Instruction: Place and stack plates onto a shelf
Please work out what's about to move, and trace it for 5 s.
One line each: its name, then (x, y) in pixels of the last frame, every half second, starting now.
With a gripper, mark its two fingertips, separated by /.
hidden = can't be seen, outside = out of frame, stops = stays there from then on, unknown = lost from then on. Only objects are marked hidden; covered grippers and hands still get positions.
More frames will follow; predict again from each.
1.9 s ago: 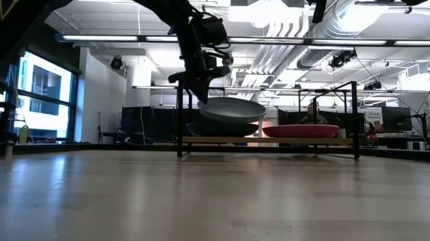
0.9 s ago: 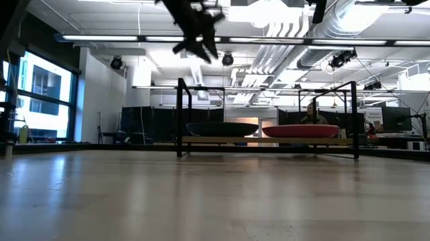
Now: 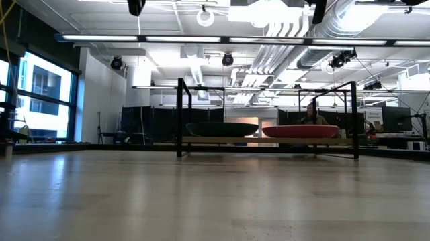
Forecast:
black plate: hidden hidden hidden hidden (8, 169) (62, 166) (99, 163) (112, 161) stops
robot's left gripper: outside outside outside outside outside (82, 165)/(82, 165) (172, 145)/(172, 145) (196, 78)/(196, 78) outside outside outside
robot's right gripper: outside outside outside outside outside/(279, 1) outside/(279, 1) outside/(279, 1) outside/(278, 2) (257, 16)/(260, 33) (223, 83)/(233, 97) (191, 134)/(206, 147)

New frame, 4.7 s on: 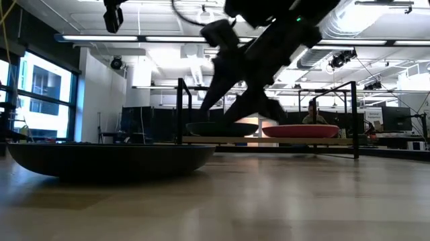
black plate: (112, 161) (114, 160) (157, 154) (245, 145) (283, 144) (283, 157) (283, 157) (282, 155) (263, 136) (244, 116) (224, 106)
robot's right gripper: (203, 110)/(216, 124) (192, 141)/(207, 154) (204, 147)/(205, 148) (270, 108)/(270, 108) (278, 76)/(278, 76) (295, 91)/(295, 91) (322, 129)/(340, 140) (313, 155)/(333, 167) (314, 143)/(314, 143) (285, 89)/(286, 89) (254, 108)/(254, 108)

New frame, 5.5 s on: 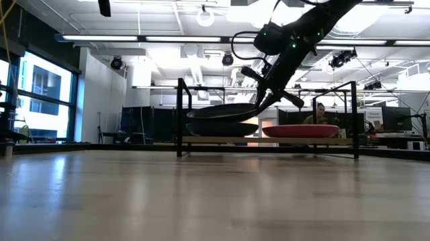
robot's left gripper: outside outside outside outside outside outside (123, 10)/(123, 10) (115, 35)/(115, 35) (117, 62)/(117, 62) stops
robot's right gripper: (254, 113)/(254, 113) (248, 108)/(256, 114) (251, 98)/(262, 106) (269, 74)/(274, 80) (275, 6)/(274, 6) outside outside outside outside outside (345, 23)/(345, 23)

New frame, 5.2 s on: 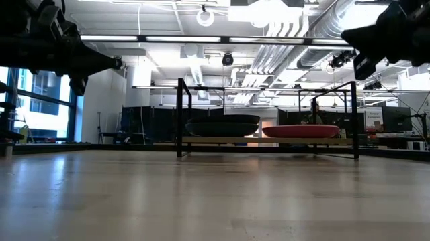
robot's left gripper: (117, 64)/(117, 64) (117, 64)/(117, 64) (116, 60)/(116, 60) (116, 60)/(116, 60) (107, 51)/(107, 51) (109, 53)/(109, 53) stops
robot's right gripper: (342, 35)/(342, 35) (341, 61)/(341, 61) (342, 58)/(342, 58) stops

